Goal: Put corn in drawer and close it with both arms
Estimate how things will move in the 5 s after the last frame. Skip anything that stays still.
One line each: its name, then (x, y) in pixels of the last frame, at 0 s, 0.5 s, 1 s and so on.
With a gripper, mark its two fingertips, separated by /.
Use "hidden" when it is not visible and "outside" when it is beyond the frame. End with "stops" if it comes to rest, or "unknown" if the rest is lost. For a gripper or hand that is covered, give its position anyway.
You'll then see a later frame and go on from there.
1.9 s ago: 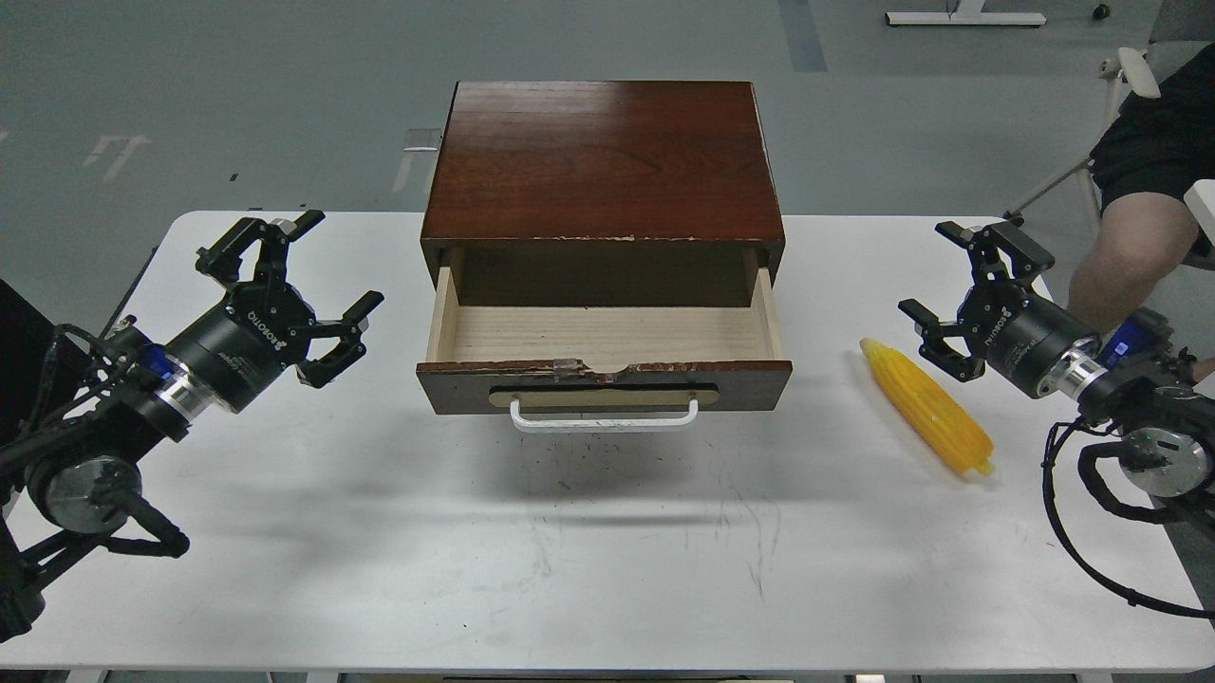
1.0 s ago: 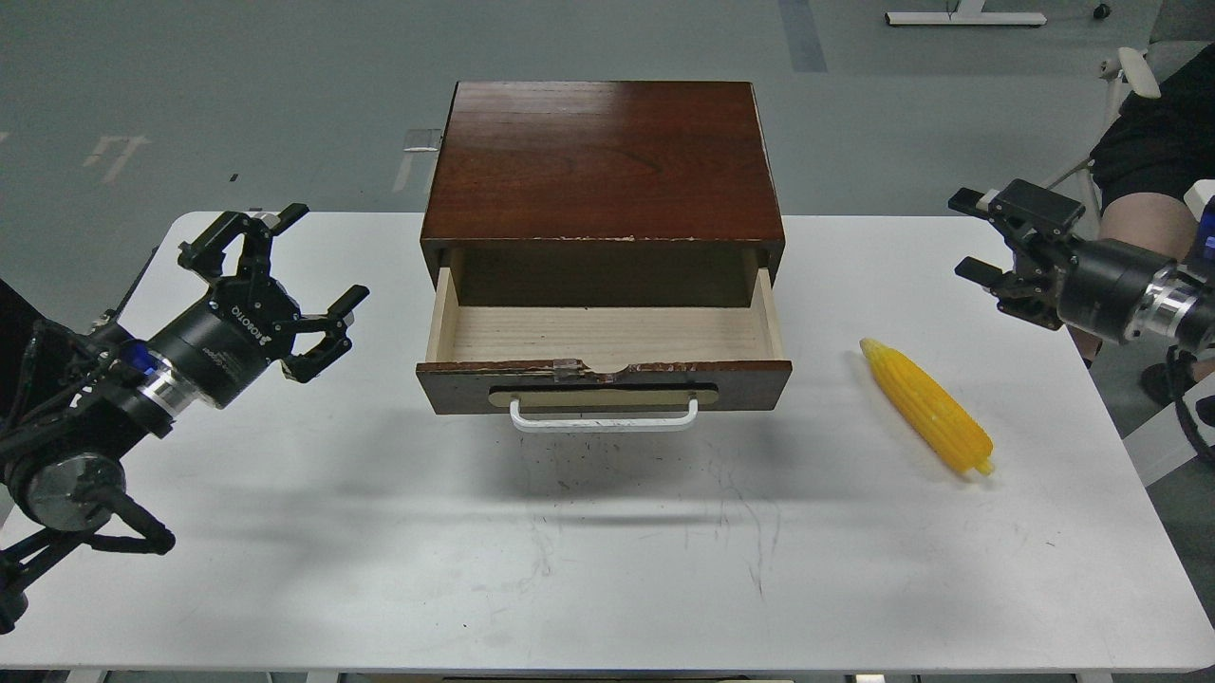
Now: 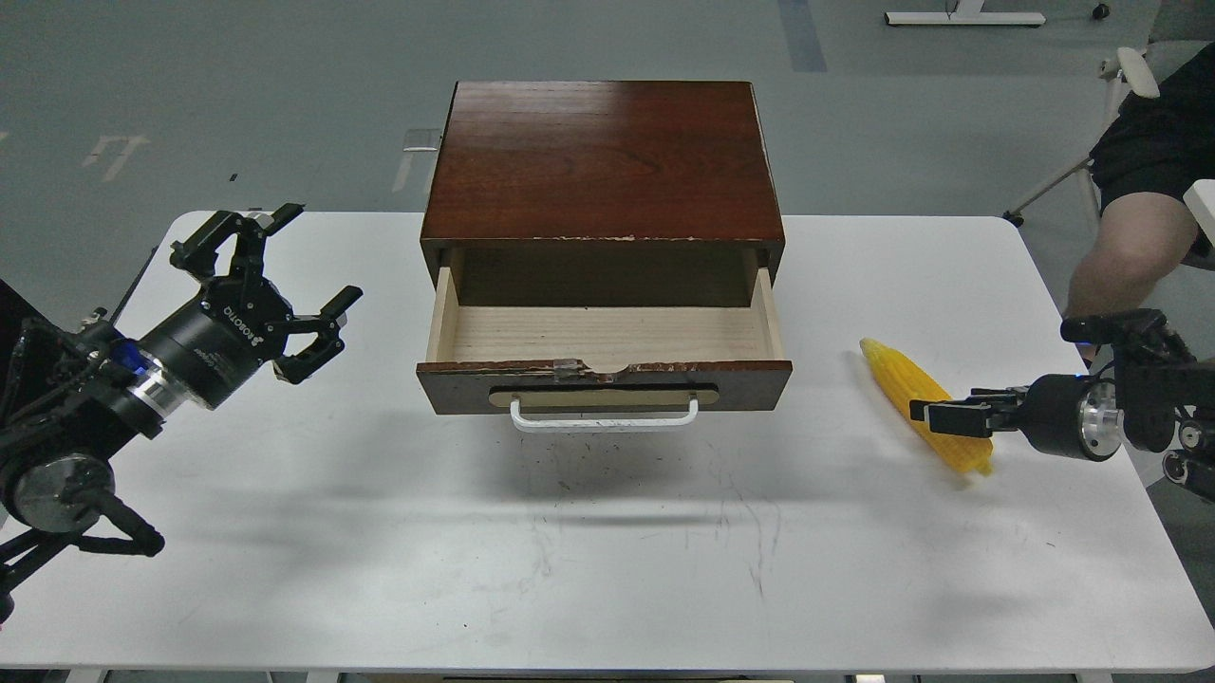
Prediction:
yellow corn cob: (926, 406) (933, 401) (951, 211) (710, 139) (623, 245) (607, 302) (612, 327) stops
robot's left gripper: (293, 207)/(351, 282) (291, 206)/(349, 281) (279, 196)/(340, 272) (271, 192)/(332, 268) (267, 192)/(328, 269) (265, 194)/(325, 270) (265, 194)/(325, 271) (259, 188)/(321, 265) (221, 142)/(293, 221) (347, 18)/(392, 108) (668, 390)/(642, 346)
robot's right gripper: (924, 407)/(979, 400) (932, 422)/(933, 421) (965, 262)/(965, 262) (781, 114)/(782, 113) (632, 247)/(633, 244) (633, 316)/(637, 301) (625, 350)/(644, 276) (615, 181)/(665, 127) (929, 54)/(940, 116) (1007, 217)/(977, 287) (1004, 240)/(976, 309)

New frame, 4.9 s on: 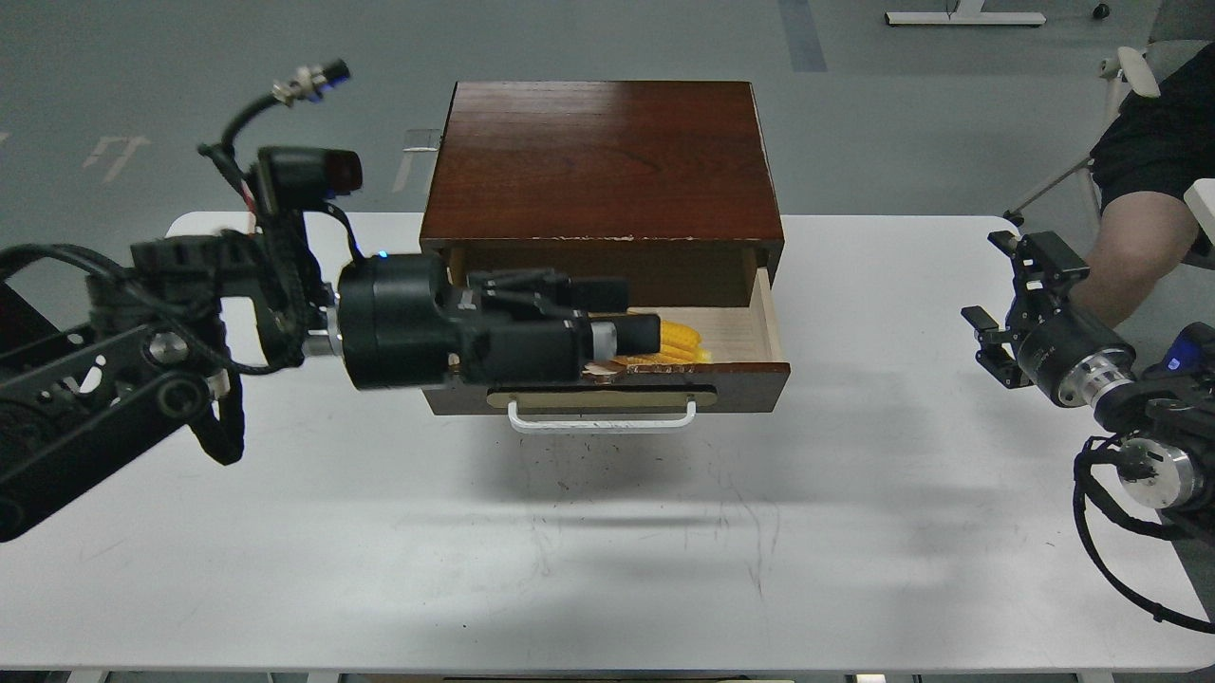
yellow corn cob: (613, 332) (613, 332) (613, 332) (613, 332) (612, 331) (609, 319) (611, 291) (614, 264) hidden hidden hidden
wooden drawer with white handle: (604, 349) (604, 349) (604, 349) (604, 349) (603, 348) (598, 337) (598, 312) (600, 287) (600, 264) (601, 256) (602, 252)
robot's left gripper: (644, 308)/(622, 279) (660, 531)/(660, 531) (621, 478)/(621, 478) (590, 435)/(590, 435) (587, 441)/(587, 441) (576, 425)/(576, 425) (555, 394)/(555, 394) (557, 352)/(557, 352) (549, 330)/(549, 330) (542, 308)/(542, 308) (537, 306)/(537, 306)
robot's right gripper: (1004, 239)/(976, 308) (1005, 247)/(978, 316) (1004, 249)/(977, 318) (1004, 255)/(977, 323) (1004, 255)/(977, 323) (1006, 256)/(979, 324) (1009, 262)/(982, 330) (1011, 267)/(984, 335) (1014, 268)/(987, 336) (1018, 269)/(991, 337) (1025, 269)/(998, 337)

